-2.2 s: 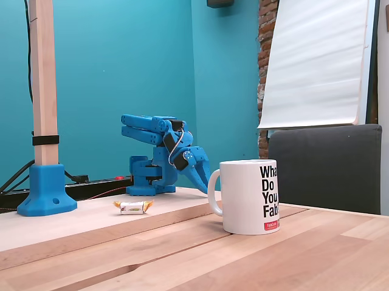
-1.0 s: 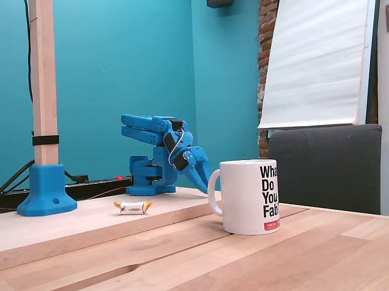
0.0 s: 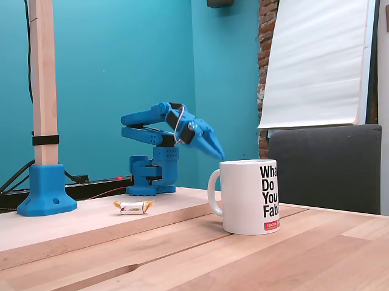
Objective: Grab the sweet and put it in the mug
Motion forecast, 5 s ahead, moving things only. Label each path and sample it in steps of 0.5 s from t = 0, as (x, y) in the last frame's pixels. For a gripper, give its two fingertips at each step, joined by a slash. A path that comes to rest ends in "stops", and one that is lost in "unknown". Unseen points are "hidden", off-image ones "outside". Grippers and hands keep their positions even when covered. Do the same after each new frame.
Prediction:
blue robot gripper: (221, 159)/(224, 158) (205, 154)/(208, 153) (189, 149)/(191, 148) (172, 148)/(174, 148) (153, 154)/(156, 154) (142, 150)/(145, 149) (135, 145)/(138, 146) (142, 146)/(145, 147) (154, 147)/(158, 148) (152, 159)/(162, 158) (140, 172)/(153, 170)

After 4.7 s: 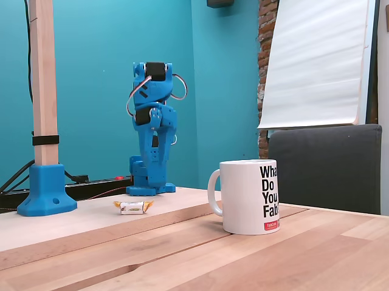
blue robot gripper: (148, 166)/(161, 164) (135, 177)/(148, 175) (124, 187)/(138, 184) (122, 200)/(136, 194) (120, 204)/(135, 197) (120, 212)/(135, 202) (120, 216)/(135, 205) (117, 219)/(133, 206) (117, 219)/(133, 206) (117, 219)/(133, 206) (121, 218)/(136, 206)

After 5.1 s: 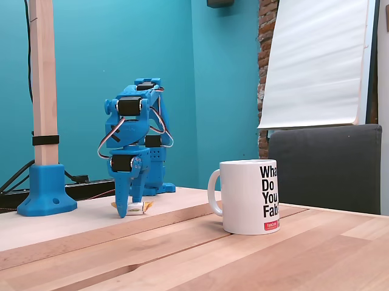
white and orange wrapped sweet: (132, 208) (136, 207) (137, 200) (146, 145) (191, 126) (219, 127) (240, 130) (236, 138) (240, 138) hidden hidden
blue robot gripper: (122, 218)/(136, 206) (129, 215)/(137, 207) (130, 207)/(139, 199) (139, 150)/(148, 142) (185, 131)/(193, 122) (215, 132)/(221, 123) (238, 135)/(243, 125) (233, 144)/(239, 134) (237, 144)/(243, 134) (240, 140)/(245, 132) (242, 136)/(246, 131)

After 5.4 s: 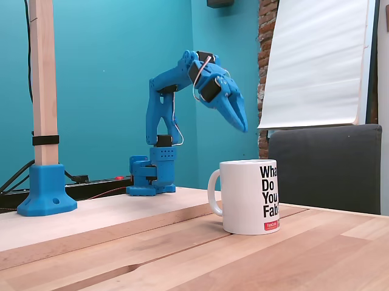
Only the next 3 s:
blue robot gripper: (244, 133)/(247, 130) (228, 154)/(230, 152) (211, 176)/(213, 174) (198, 191)/(201, 190) (201, 184)/(203, 183) stops

